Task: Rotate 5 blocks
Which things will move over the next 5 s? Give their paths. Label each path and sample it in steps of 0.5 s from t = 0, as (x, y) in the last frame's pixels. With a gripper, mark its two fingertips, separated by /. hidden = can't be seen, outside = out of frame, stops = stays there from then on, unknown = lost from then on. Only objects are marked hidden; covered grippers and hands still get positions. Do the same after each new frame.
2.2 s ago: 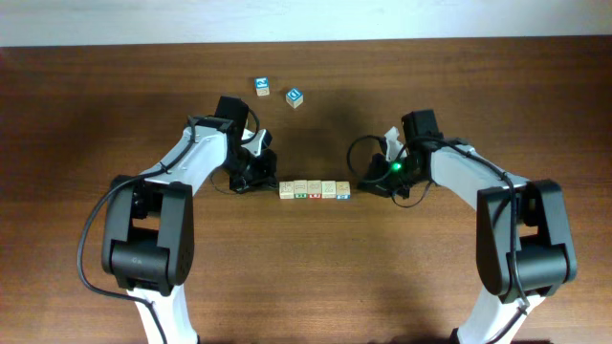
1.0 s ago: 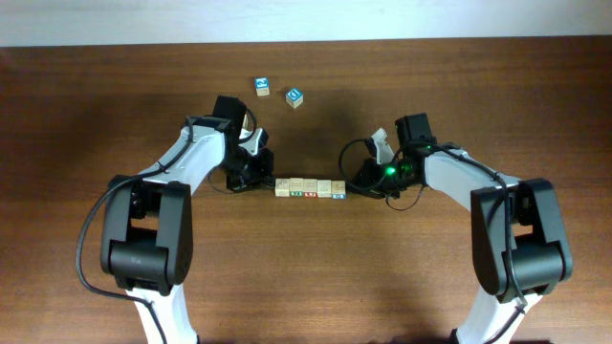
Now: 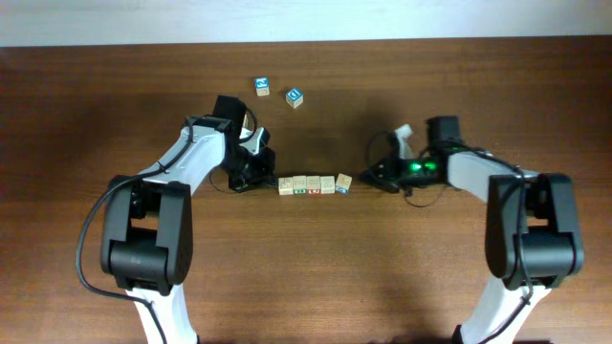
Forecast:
robot's right gripper: (362, 178)/(362, 178) (359, 185)/(359, 185) (354, 175)/(355, 175) (347, 176)/(347, 176) (362, 172)/(363, 173) (351, 188)/(351, 188) (362, 180)/(362, 180) (353, 188)/(353, 188) stops

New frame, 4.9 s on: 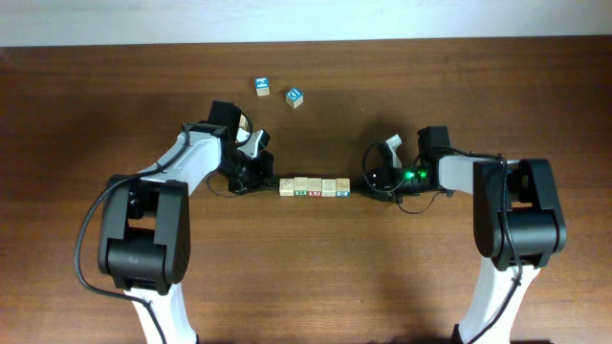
wooden picture block: (287, 187) (282, 187) (276, 186) (267, 187) stops
wooden block with green side: (300, 186) (295, 185) (290, 184) (280, 184) (276, 184) (282, 188) stops
wooden block with red side: (315, 187) (309, 186) (304, 184) (294, 183) (291, 183) (296, 188) stops
pale wooden block: (329, 187) (323, 185) (318, 183) (308, 181) (304, 183) (311, 189) stops
wooden block with blue side: (343, 187) (338, 185) (332, 183) (322, 179) (318, 181) (325, 188) stops
robot's left gripper: (278, 185)/(278, 185) (276, 185)/(276, 185) (270, 186)/(270, 186) (262, 187)/(262, 187) (258, 187)/(258, 187) (261, 191)/(261, 191) (239, 192)/(239, 192) (247, 187)/(247, 187) (255, 186)/(255, 186) (257, 189)/(257, 189) (259, 189)/(259, 189)
robot's right gripper: (353, 188)/(353, 188) (349, 187)/(349, 188) (341, 183)/(341, 183) (328, 177)/(329, 178) (327, 182)/(327, 182) (333, 191)/(333, 191) (330, 193)/(330, 193) (336, 186)/(336, 186) (335, 185)/(336, 185) (335, 185)/(336, 185) (334, 192)/(334, 192)

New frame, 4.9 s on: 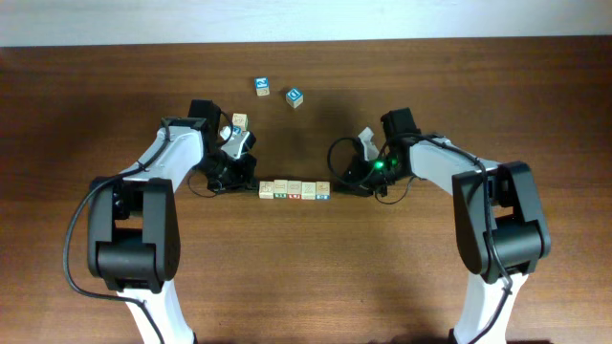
wooden picture block: (267, 190) (266, 189) (259, 188) (253, 188) (246, 188) (242, 188) (240, 189) (249, 192) (255, 194) stops
wooden block with green side: (280, 189) (279, 188) (274, 188) (266, 187) (259, 186) (254, 185) (248, 185) (249, 189) stops
wooden block with red side: (295, 189) (294, 189) (287, 190) (280, 188) (273, 185) (266, 183) (258, 181) (249, 184) stops
pale wooden block: (309, 190) (308, 189) (301, 192) (294, 188) (286, 185) (280, 182) (269, 178) (250, 178) stops
wooden block with blue side: (323, 190) (322, 189) (316, 193) (308, 188) (300, 183) (294, 180) (279, 174) (251, 172) stops
robot's left gripper: (258, 189)/(258, 189) (258, 188)/(258, 188) (253, 187)/(253, 187) (248, 185)/(248, 185) (240, 186)/(240, 186) (237, 186)/(237, 186) (232, 186)/(232, 186) (247, 184)/(247, 184) (249, 184)/(249, 184) (236, 183)/(236, 183) (226, 184)/(226, 184)
robot's right gripper: (335, 189)/(336, 190) (330, 190)/(330, 190) (324, 194)/(324, 194) (318, 187)/(318, 187) (306, 182)/(306, 182) (301, 179)/(301, 179) (287, 173)/(288, 173) (254, 182)/(254, 182) (253, 181)/(253, 181) (264, 180)/(264, 180) (273, 177)/(273, 177)

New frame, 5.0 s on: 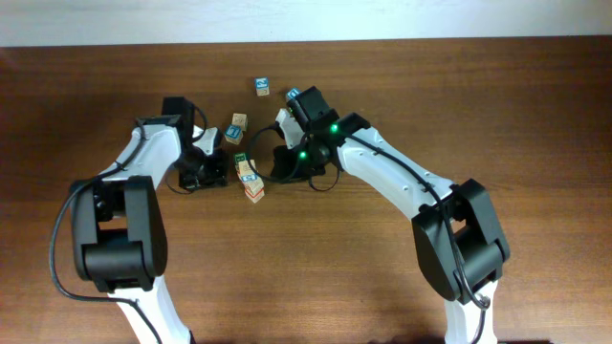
robot's left gripper: (226, 184)/(226, 184) (172, 116)/(172, 116) (100, 97)/(165, 93) (101, 98)/(165, 93) (100, 98)/(164, 94) (100, 98)/(164, 94) (100, 98)/(164, 94) (100, 98)/(164, 94) (95, 104)/(162, 104) (142, 198)/(199, 204) (155, 211)/(208, 220)
robot's right gripper: (273, 177)/(273, 177) (325, 122)/(344, 120) (399, 115)/(462, 97) (424, 125)/(493, 105) (451, 182)/(515, 164) (416, 220)/(464, 204) (427, 214)/(477, 203) stops

